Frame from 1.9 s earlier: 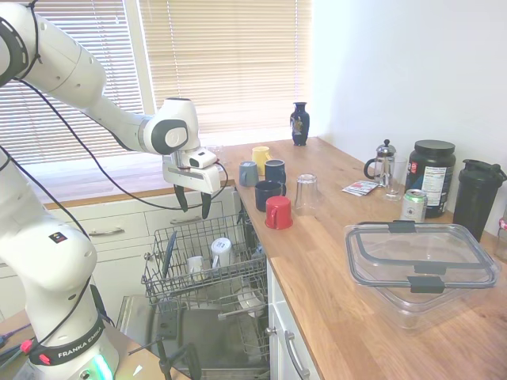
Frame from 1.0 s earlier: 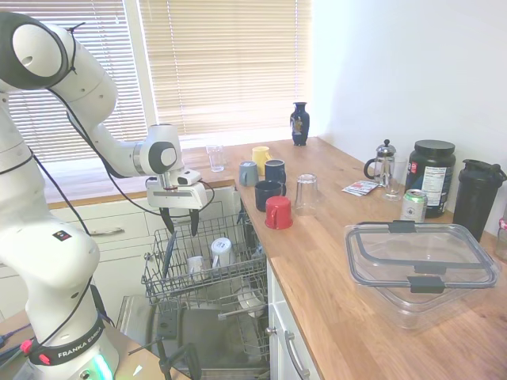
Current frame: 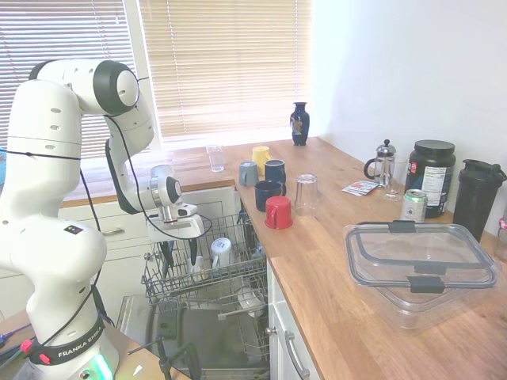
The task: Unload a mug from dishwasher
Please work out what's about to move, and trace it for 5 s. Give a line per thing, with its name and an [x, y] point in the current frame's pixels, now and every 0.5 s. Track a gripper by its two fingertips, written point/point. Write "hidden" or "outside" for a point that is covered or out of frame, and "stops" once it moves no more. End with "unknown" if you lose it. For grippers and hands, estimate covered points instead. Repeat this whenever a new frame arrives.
small white mug with yellow pattern: [196, 268] [196, 268] [196, 268] [196, 268] [198, 267] [199, 266] [201, 265] [203, 265] [204, 264] [205, 259] [209, 245]
gripper: [193, 261]/[173, 263] [198, 269]/[177, 271] [206, 274]/[185, 277] [205, 274]/[183, 279] [210, 272]/[189, 278] [214, 270]/[193, 276] [215, 272]/[197, 276] [209, 274]/[199, 276] [204, 276]/[202, 276] [205, 272]/[204, 272] [207, 259]/[205, 259]

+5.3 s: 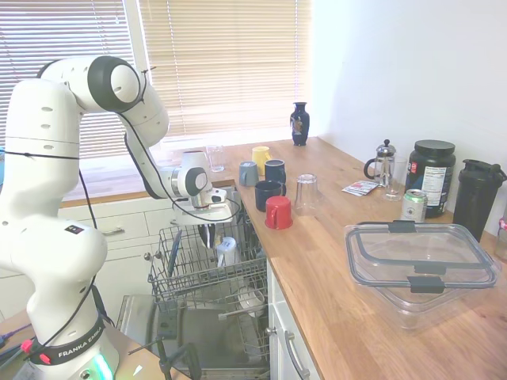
small white mug with yellow pattern: [212, 235] [215, 208] [215, 180] [224, 178] [234, 182] [242, 187] [246, 189] [250, 189] stops
gripper: [211, 245]/[210, 245] [213, 217]/[212, 217] [212, 189]/[211, 189] [221, 187]/[219, 187] [230, 192]/[229, 192] [236, 195]/[235, 195] [241, 198]/[240, 198] [247, 197]/[246, 196] [249, 196]/[247, 195] [250, 198]/[244, 197] [249, 185]/[234, 182]

